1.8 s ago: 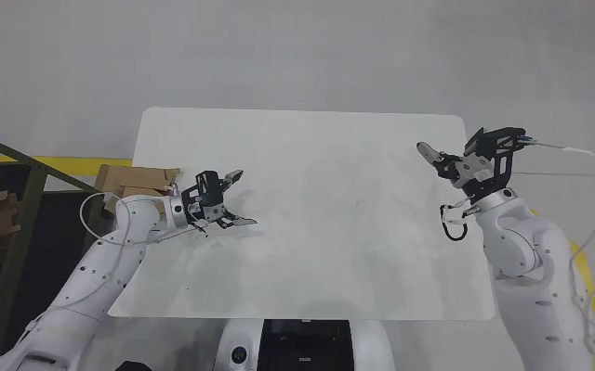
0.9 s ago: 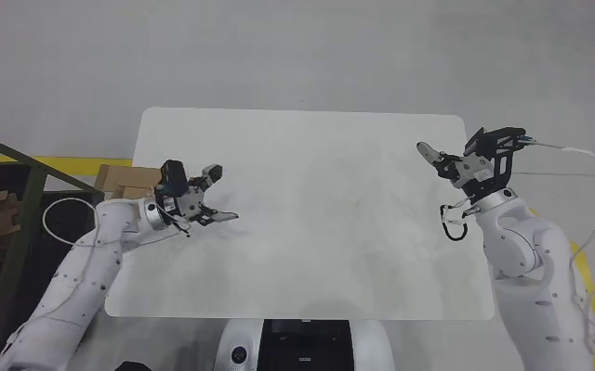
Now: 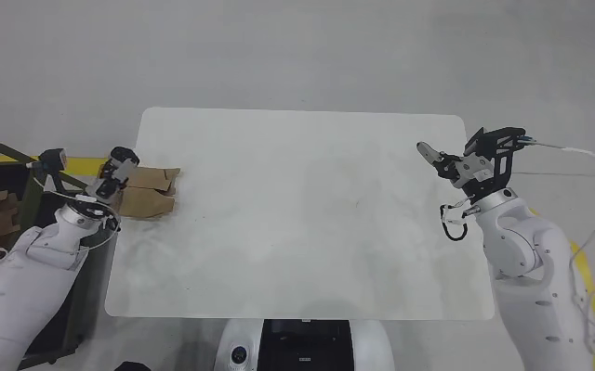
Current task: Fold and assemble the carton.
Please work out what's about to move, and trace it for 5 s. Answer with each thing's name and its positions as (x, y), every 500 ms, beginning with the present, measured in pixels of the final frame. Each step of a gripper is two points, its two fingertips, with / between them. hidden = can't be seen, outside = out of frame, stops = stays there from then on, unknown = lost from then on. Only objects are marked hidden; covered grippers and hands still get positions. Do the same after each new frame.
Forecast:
brown cardboard carton: (138, 190) (138, 190) (138, 190) (138, 190) (138, 190) (138, 190) (138, 190) (129, 172) (144, 146) (195, 128) (250, 151)
robot's left gripper: (130, 151)/(132, 163) (133, 153)/(139, 166) (75, 148)/(77, 138) (47, 165)/(40, 141) (65, 188)/(67, 156) (100, 199)/(105, 166) (112, 192)/(114, 166) (99, 152)/(99, 152) (109, 111)/(109, 110) (176, 85)/(176, 84) (239, 91)/(239, 91)

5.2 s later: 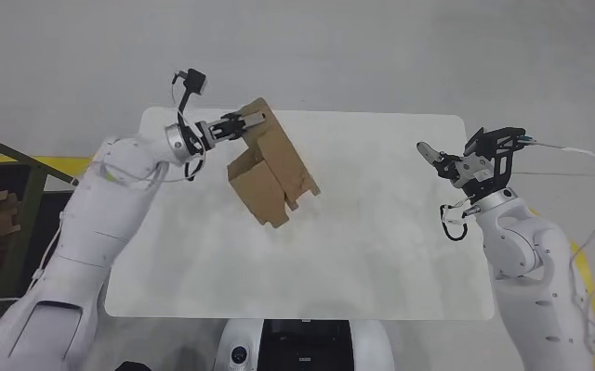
brown cardboard carton: (271, 169) (291, 206) (300, 221) (300, 222) (305, 228) (306, 224) (305, 217) (307, 212) (308, 219) stops
robot's left gripper: (265, 116)/(266, 116) (305, 166)/(305, 166) (312, 173)/(312, 173) (312, 173)/(312, 173) (314, 175)/(314, 175) (325, 178)/(326, 178) (327, 172)/(327, 172) (329, 165)/(329, 165) (332, 175)/(332, 175) stops
robot's right gripper: (415, 146)/(469, 131) (415, 146)/(469, 131) (415, 146)/(469, 131) (415, 146)/(469, 131) (416, 146)/(470, 131) (375, 175)/(411, 150) (348, 212)/(360, 185) (337, 223)/(340, 199) (335, 225)/(333, 204) (329, 222)/(326, 211) (322, 220)/(322, 220)

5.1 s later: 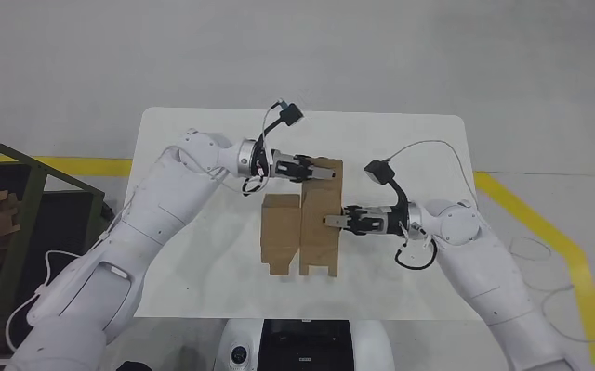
brown cardboard carton: (304, 221) (328, 199) (360, 170) (365, 165) (368, 152) (375, 149) (372, 153) (367, 156) (361, 159) (356, 163) (356, 164)
robot's left gripper: (335, 174)/(336, 175) (297, 148)/(293, 160) (292, 154)/(294, 165) (293, 154)/(295, 165) (297, 147)/(298, 157) (296, 142)/(298, 150) (300, 148)/(305, 152) (309, 151)/(311, 148) (312, 149)/(307, 147) (310, 145)/(306, 141) (311, 147)/(309, 142)
robot's right gripper: (323, 220)/(323, 219) (339, 202)/(339, 202) (378, 175)/(378, 175) (378, 173)/(378, 173) (378, 158)/(378, 159) (385, 161)/(385, 161) (387, 161)/(386, 161) (373, 168)/(373, 168) (367, 171)/(367, 171) (361, 175)/(361, 175) (359, 176)/(359, 176)

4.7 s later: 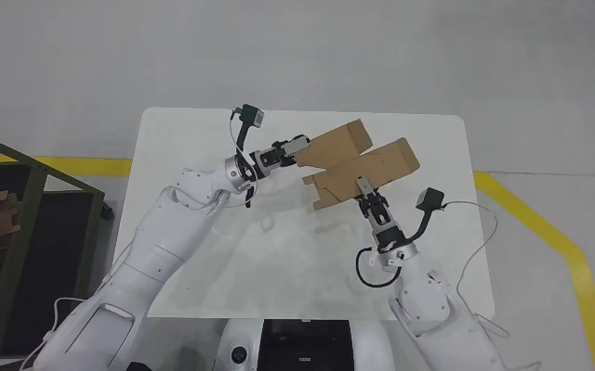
brown cardboard carton: (355, 164) (356, 164) (357, 162) (357, 161) (350, 160) (334, 168) (324, 196) (316, 211) (317, 215) (318, 218) (319, 221)
robot's left gripper: (311, 145)/(306, 140) (311, 149)/(310, 142) (316, 148)/(317, 143) (318, 149)/(319, 147) (319, 147)/(319, 147) (317, 155)/(318, 155) (316, 184)/(316, 184) (308, 199)/(308, 199) (310, 200)/(310, 200) (310, 206)/(310, 206) (311, 208)/(311, 208)
robot's right gripper: (359, 176)/(359, 176) (360, 176)/(360, 176) (360, 175)/(360, 175) (360, 174)/(360, 174) (362, 173)/(362, 173) (387, 167)/(385, 179) (359, 195)/(354, 194) (349, 213)/(341, 207) (348, 214)/(340, 208) (352, 218)/(339, 210) (360, 218)/(335, 215)

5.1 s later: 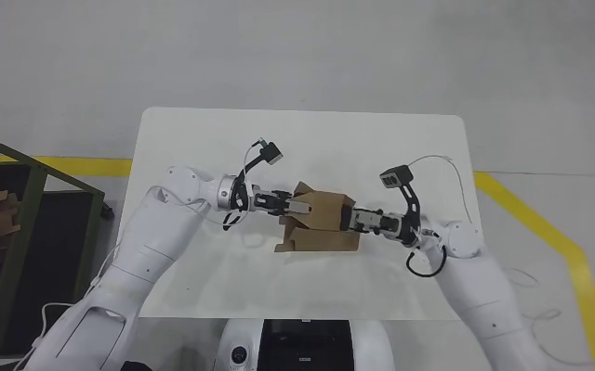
brown cardboard carton: (320, 221) (333, 219) (332, 220) (332, 221) (330, 222) (328, 220) (326, 220) (323, 222) (322, 224) stops
robot's left gripper: (312, 209)/(312, 209) (311, 209)/(311, 209) (312, 210)/(312, 210) (313, 211)/(313, 211) (313, 211)/(313, 211) (313, 210)/(310, 213) (308, 208)/(298, 219) (315, 210)/(306, 223) (320, 211)/(316, 227) (301, 198)/(291, 213) (298, 195)/(294, 207)
robot's right gripper: (360, 217)/(334, 215) (377, 210)/(336, 212) (360, 214)/(329, 214) (337, 215)/(327, 215) (329, 215)/(328, 215) (325, 213)/(325, 213) (321, 212)/(321, 212) (318, 213)/(317, 213) (314, 215)/(314, 215) (323, 212)/(323, 212) (317, 226)/(317, 226)

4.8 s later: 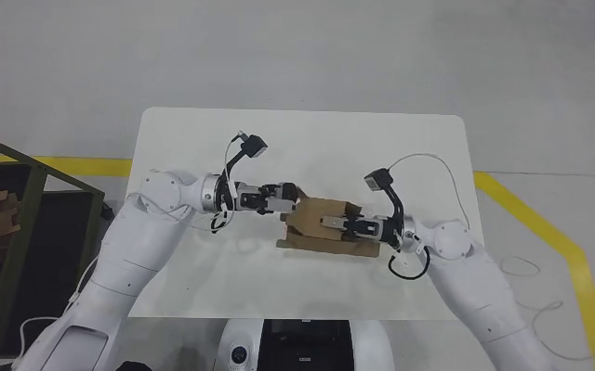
brown cardboard carton: (324, 226) (324, 226) (323, 226) (322, 226) (329, 210) (336, 199) (339, 189) (339, 184) (338, 193) (339, 213) (339, 229)
robot's left gripper: (297, 196)/(293, 208) (301, 196)/(299, 208) (308, 200)/(306, 214) (298, 192)/(300, 205) (302, 201)/(304, 220) (305, 205)/(307, 225) (314, 210)/(315, 229) (318, 210)/(319, 227) (315, 209)/(315, 226) (289, 190)/(283, 204) (281, 181)/(275, 209)
robot's right gripper: (320, 220)/(320, 220) (310, 235)/(310, 234) (304, 236)/(304, 236) (316, 219)/(316, 219) (322, 201)/(322, 201) (331, 187)/(331, 187) (332, 183)/(332, 183) (327, 188)/(327, 188) (328, 186)/(328, 186) (334, 205)/(334, 205) (331, 229)/(331, 229)

